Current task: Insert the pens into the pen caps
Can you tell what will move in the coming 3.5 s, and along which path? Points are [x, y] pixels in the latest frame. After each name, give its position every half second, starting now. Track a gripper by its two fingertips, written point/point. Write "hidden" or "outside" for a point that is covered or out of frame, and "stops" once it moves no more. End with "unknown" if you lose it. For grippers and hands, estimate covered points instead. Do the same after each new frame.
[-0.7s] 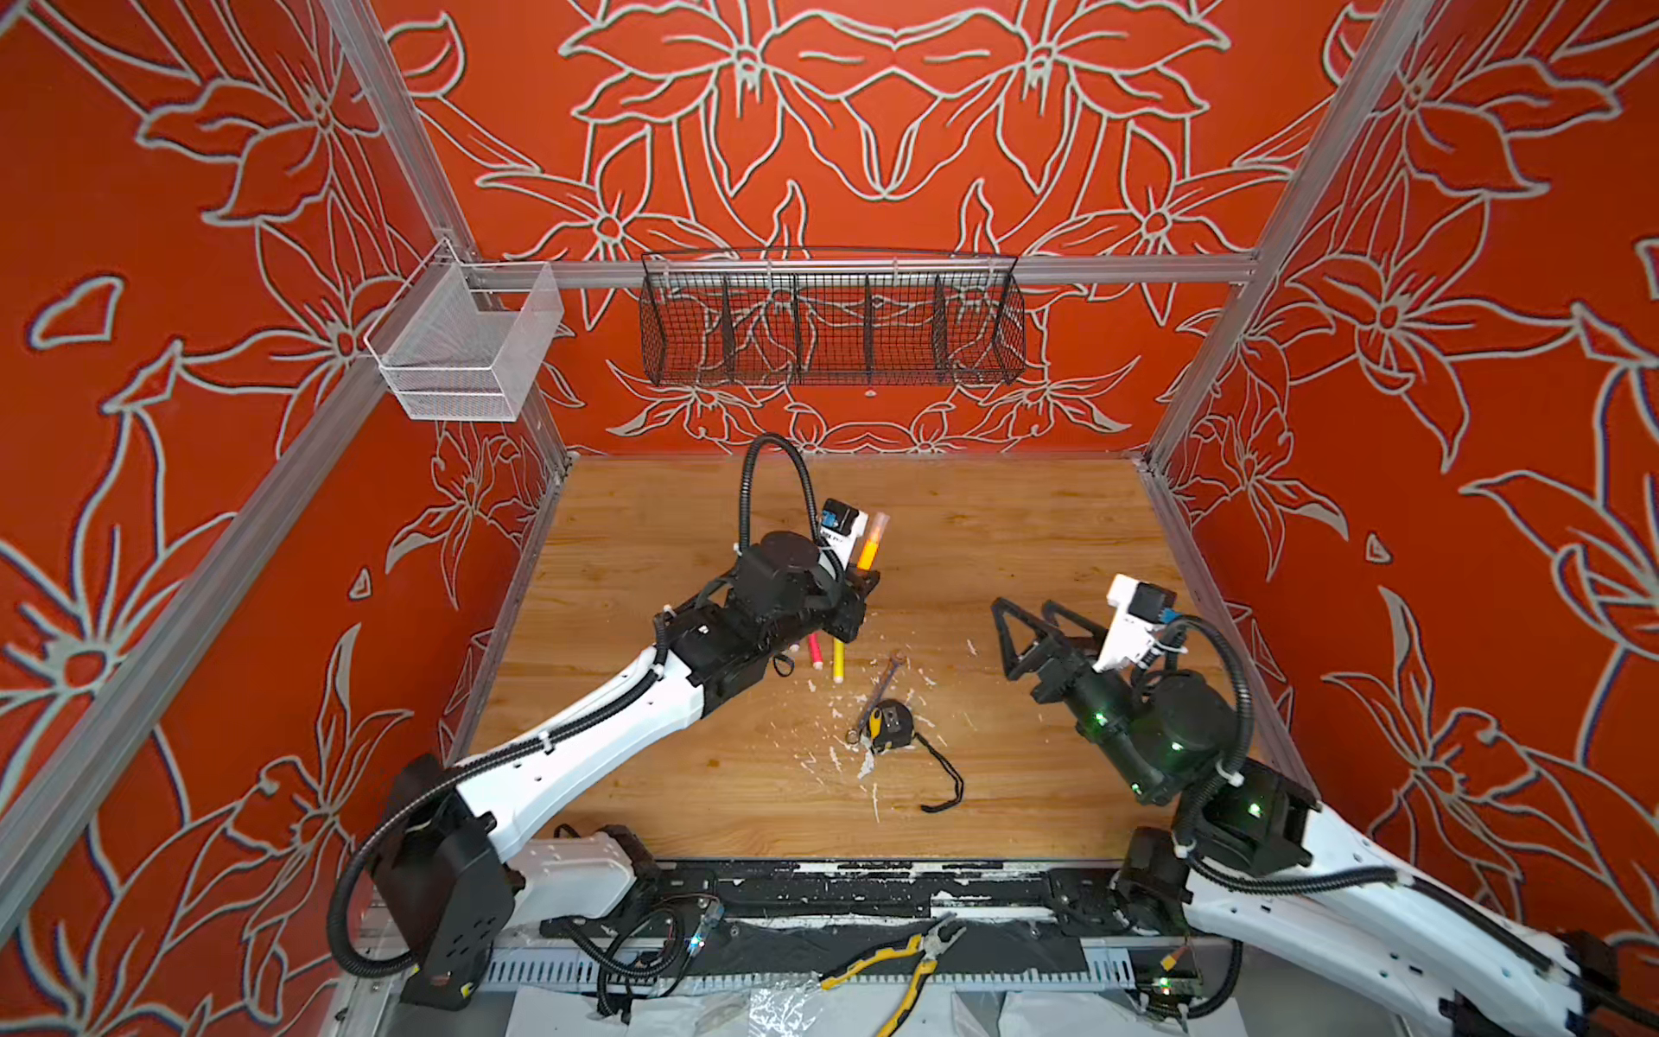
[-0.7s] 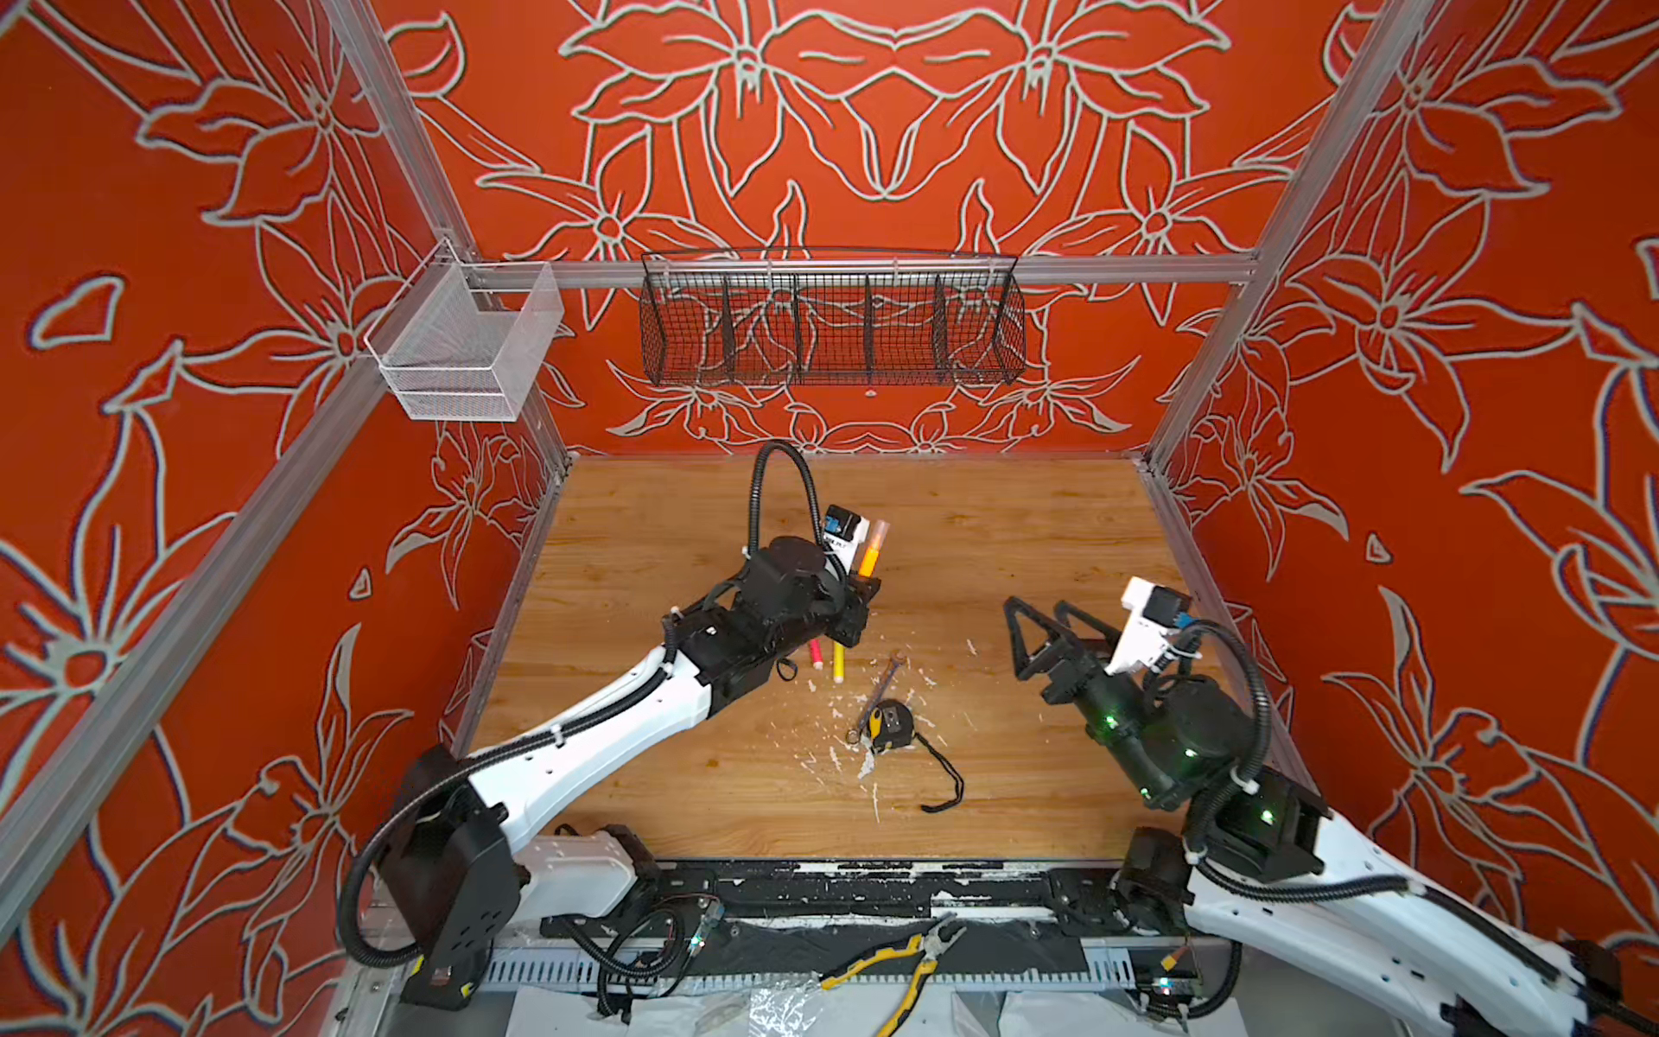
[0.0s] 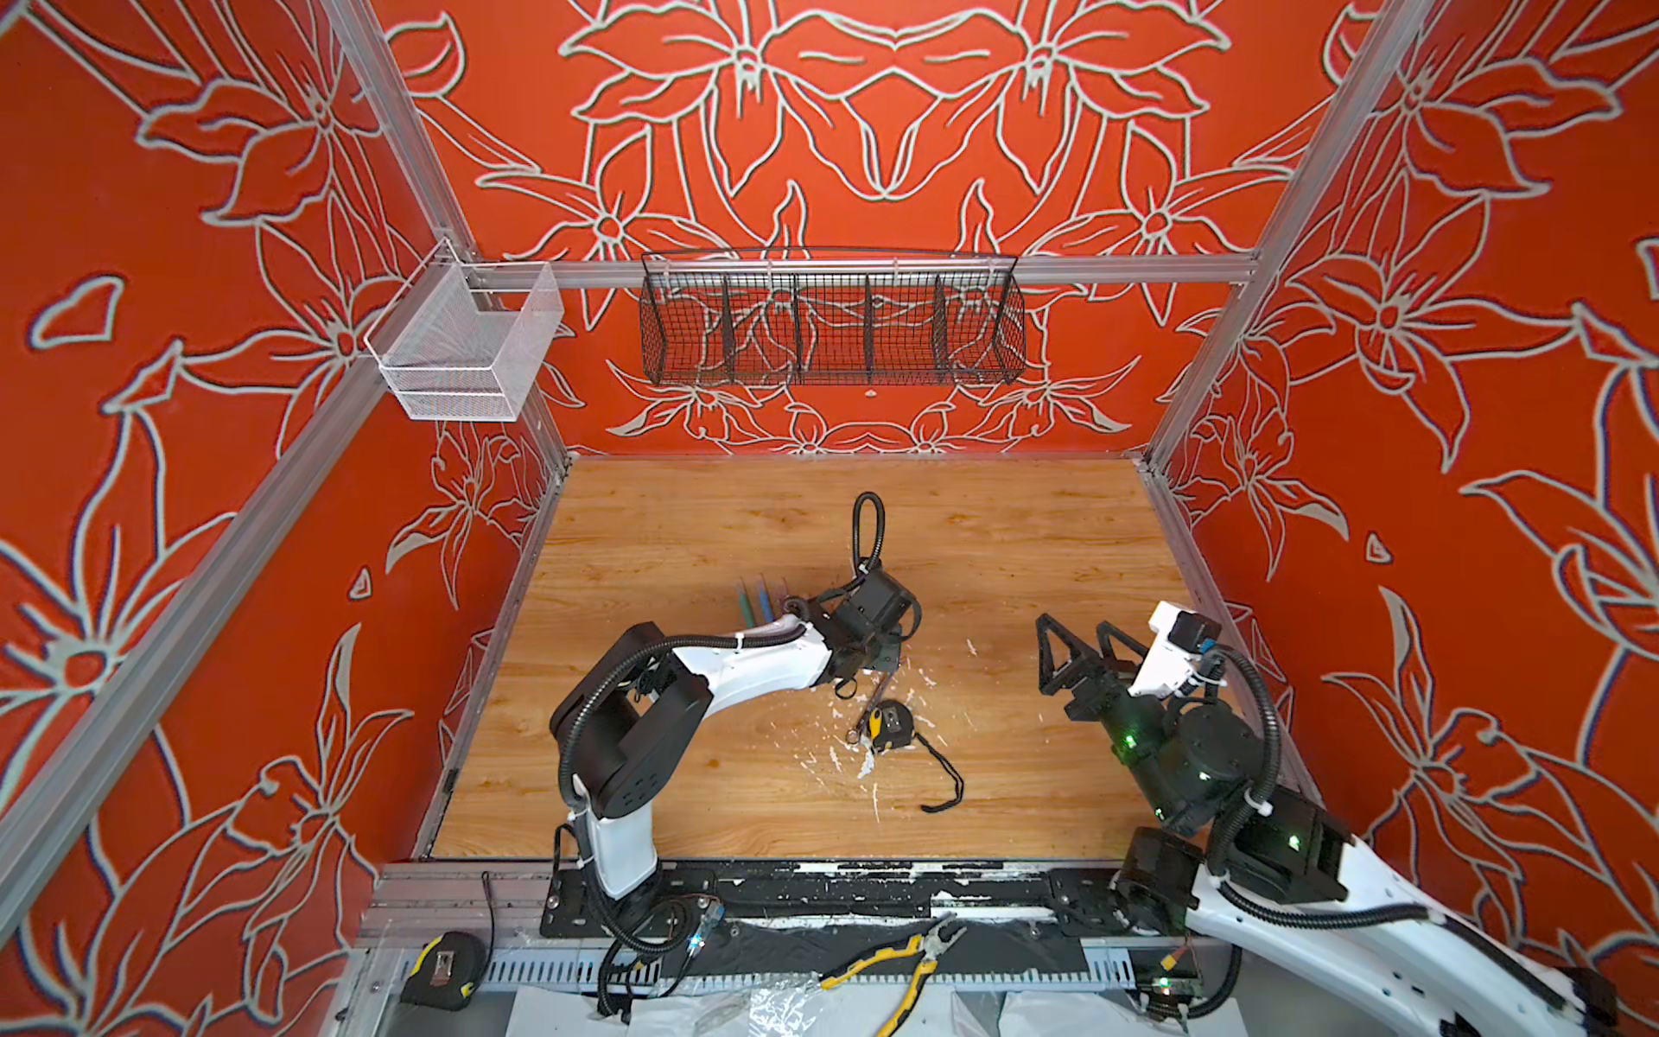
robot's left gripper: [872, 638]/[878, 639] [861, 654]/[867, 655] [863, 646]/[874, 648] [836, 612]/[863, 614] [644, 601]/[714, 592] [629, 613]/[683, 606] stops
robot's right gripper: [1039, 617]/[1096, 625] [1027, 620]/[1086, 626] [1045, 608]/[1104, 620] [1097, 567]/[1171, 591] [1038, 567]/[1118, 571] [1048, 605]/[1114, 604] [1068, 594]/[1135, 602] [1052, 605]/[1117, 609]

